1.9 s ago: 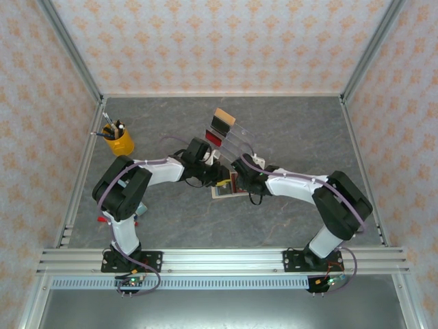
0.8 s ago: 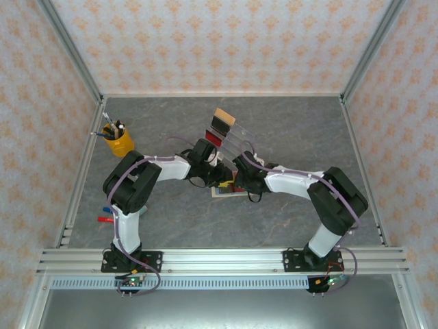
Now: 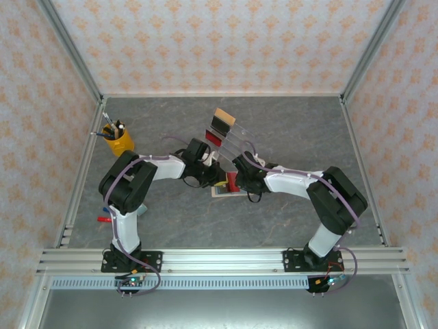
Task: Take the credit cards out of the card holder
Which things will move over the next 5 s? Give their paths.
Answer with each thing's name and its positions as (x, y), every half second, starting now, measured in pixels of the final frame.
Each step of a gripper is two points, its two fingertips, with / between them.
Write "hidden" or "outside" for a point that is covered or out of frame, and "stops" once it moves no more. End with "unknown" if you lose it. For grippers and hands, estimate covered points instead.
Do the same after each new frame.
red credit card: (234, 182) (215, 176) (211, 158) (209, 152) (207, 143) (210, 134) (213, 136) stops
robot's left gripper: (226, 182)/(227, 181) (210, 175)/(210, 175) (207, 157)/(207, 157) (204, 154)/(204, 154) (175, 165)/(189, 158) (152, 170)/(176, 161) (152, 170)/(175, 162) (154, 172)/(177, 164) (155, 172)/(178, 164) (156, 173)/(179, 164) (168, 175)/(188, 167)
robot's right gripper: (241, 182)/(247, 184) (240, 180)/(247, 183) (215, 159)/(225, 166) (211, 151)/(214, 155) (215, 142)/(215, 142) (209, 132)/(209, 132) (213, 132)/(213, 131) (212, 131)/(212, 130) (212, 133)/(214, 130) (218, 132)/(230, 128) (226, 173)/(238, 176)

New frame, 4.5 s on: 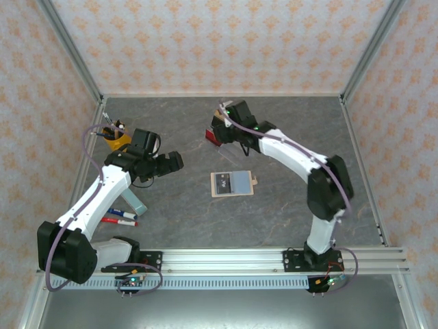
black credit card: (223, 183) (223, 183) (223, 183) (223, 183) (223, 183) (223, 183) (223, 183) (227, 183) (232, 180) (232, 170) (219, 154)
robot's left gripper: (156, 173)/(179, 164) (167, 175)/(188, 167) (192, 180)/(206, 175) (213, 182)/(216, 181) (216, 183)/(216, 183) (216, 183)/(216, 183) (215, 184)/(216, 184) (216, 184)/(216, 184) (215, 185)/(217, 184) (209, 167)/(217, 161) (212, 152)/(216, 146)
robot's right gripper: (218, 132)/(229, 128) (226, 172)/(238, 175) (226, 178)/(232, 181) (227, 179)/(232, 181) (227, 180)/(231, 182) (228, 181)/(229, 181) (228, 181)/(228, 181) (232, 180)/(233, 180) (239, 178)/(239, 178) (238, 168)/(238, 168) (224, 151)/(224, 152)

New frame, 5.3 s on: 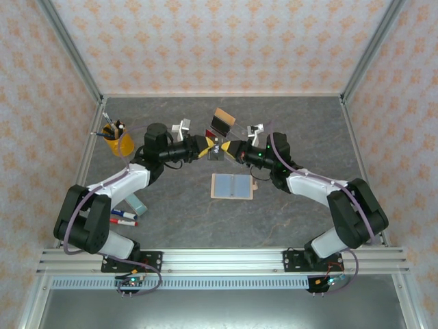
black credit card: (216, 149) (214, 144) (212, 138) (217, 117) (216, 117) (218, 119) (221, 125) stops
robot's left gripper: (212, 146)/(214, 144) (211, 141)/(211, 141) (202, 146)/(204, 143) (160, 161)/(182, 152) (158, 169)/(181, 160) (159, 170)/(182, 161) (160, 170)/(183, 162) (162, 171)/(184, 163) (166, 173)/(188, 165) (178, 172)/(197, 164) (208, 182)/(215, 180)
robot's right gripper: (223, 147)/(223, 147) (218, 144)/(219, 148) (216, 147)/(216, 147) (222, 121)/(222, 121) (221, 118)/(221, 118) (222, 119)/(222, 119) (223, 123)/(224, 122) (224, 123)/(227, 120) (226, 133)/(239, 128) (224, 174)/(238, 174) (232, 182)/(243, 183)

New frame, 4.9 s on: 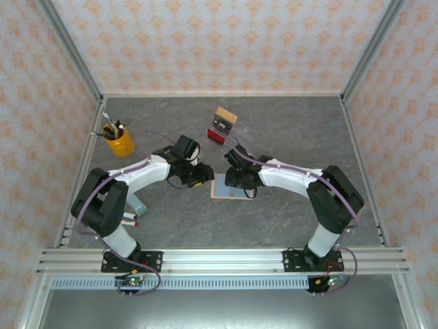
robot's left gripper: (203, 182)/(212, 179) (213, 185)/(217, 184) (220, 184)/(220, 184) (225, 183)/(225, 183) (220, 181)/(226, 179) (168, 157)/(190, 149) (120, 168)/(144, 158) (108, 170)/(133, 160) (126, 157)/(150, 153) (131, 154)/(155, 151) (130, 154)/(154, 151)
robot's right gripper: (231, 181)/(242, 182) (233, 184)/(244, 186) (234, 184)/(243, 186) (235, 184)/(241, 185) (237, 172)/(247, 174) (273, 140)/(298, 150) (310, 149)/(335, 162) (307, 155)/(330, 165) (298, 151)/(322, 157) stops

